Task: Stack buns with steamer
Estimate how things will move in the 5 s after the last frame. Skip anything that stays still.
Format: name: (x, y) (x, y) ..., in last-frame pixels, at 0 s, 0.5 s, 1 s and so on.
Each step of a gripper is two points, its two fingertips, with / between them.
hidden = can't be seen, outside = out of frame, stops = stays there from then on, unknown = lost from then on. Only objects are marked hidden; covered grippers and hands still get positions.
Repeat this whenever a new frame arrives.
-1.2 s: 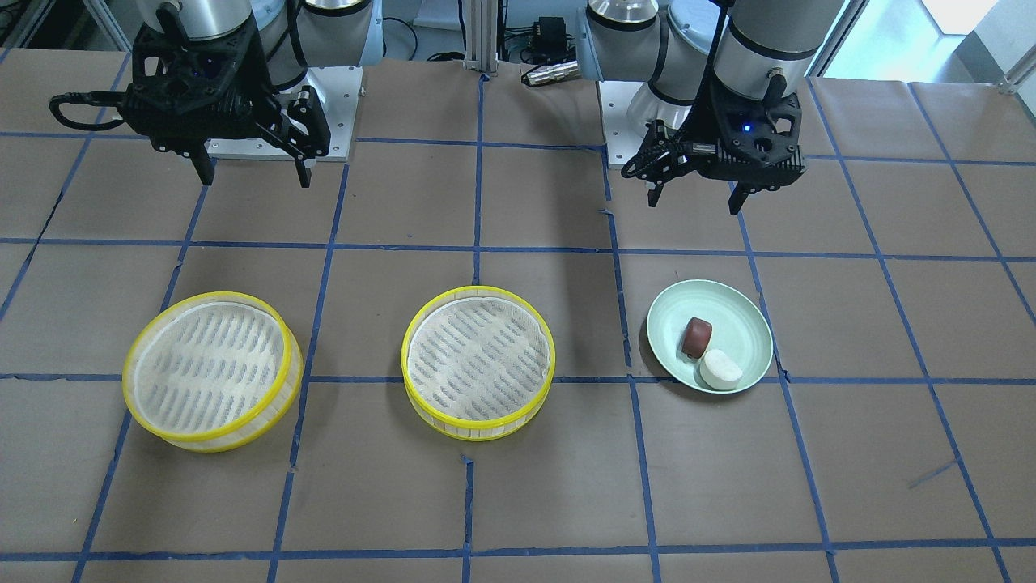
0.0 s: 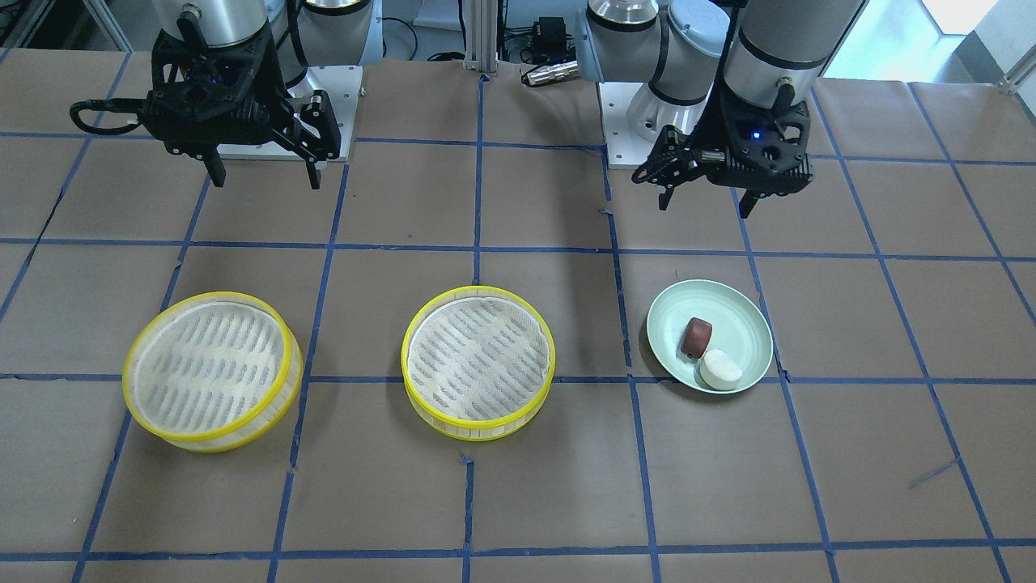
yellow-rimmed steamer tray: (212, 371) (212, 371) (212, 371) (212, 371) (212, 371) (212, 371) (206, 368) (195, 364) (184, 359) (228, 362) (341, 364)
white bun: (720, 369) (720, 369) hidden hidden hidden hidden hidden hidden hidden (490, 368) (490, 368)
robot's left gripper: (768, 239)/(696, 230) (769, 336)/(705, 327) (757, 375)/(698, 366) (747, 384)/(695, 376) (733, 385)/(709, 382) (732, 378)/(728, 378) (653, 364)/(650, 364) (508, 350)/(505, 349) (519, 360)/(478, 354) (652, 373)/(587, 359) (740, 357)/(681, 342)
robot's right gripper: (314, 184)/(228, 182) (318, 193)/(235, 193) (295, 241)/(217, 237) (206, 297)/(132, 295) (139, 359)/(68, 362) (158, 371)/(97, 375) (148, 378)/(133, 379) (114, 375)/(107, 376) (92, 362)/(85, 363) (158, 367)/(151, 367) (314, 355)/(307, 354)

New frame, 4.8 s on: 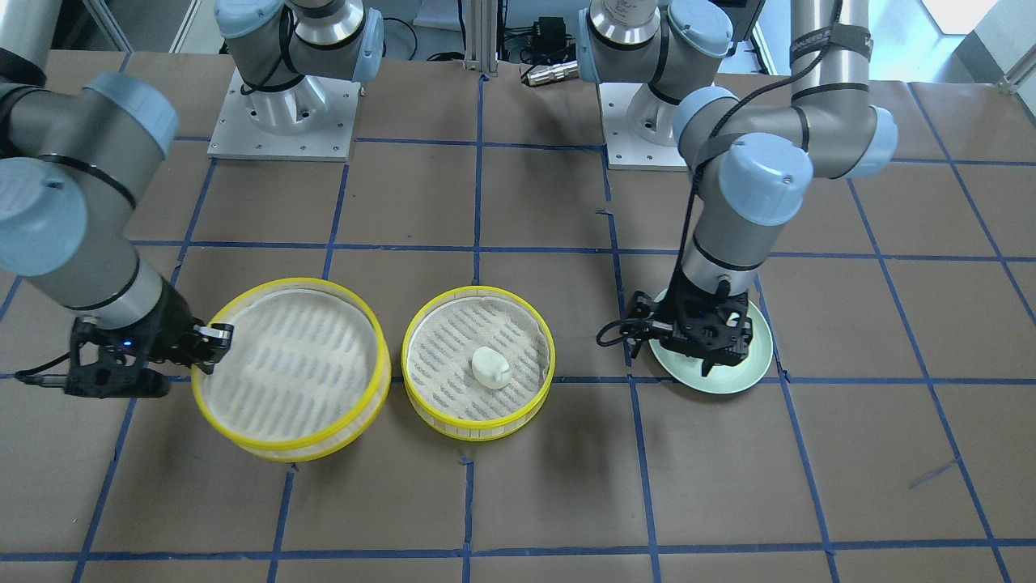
yellow-rimmed steamer tray: (293, 369) (421, 355) (471, 348) stops
brown bun: hidden (696, 337) (697, 333) (699, 326) (700, 320) (657, 325) (584, 338) (515, 349) (476, 343) (436, 337) (422, 335)
robot's left gripper: (726, 366)/(664, 349) (731, 344)/(677, 329) (713, 336)/(673, 324) (711, 342)/(705, 341) (725, 324)/(720, 322) (633, 313)/(629, 311) (531, 344)/(526, 342) (529, 345)/(490, 338) (551, 343)/(482, 332) (627, 327)/(554, 311) (739, 250)/(659, 238)
robot's right gripper: (256, 362)/(248, 361) (375, 344)/(369, 343) (398, 342)/(391, 342) (401, 338)/(395, 338) (410, 341)/(379, 339) (350, 313)/(276, 305) (301, 238)/(221, 229) (305, 230)/(225, 222) stops

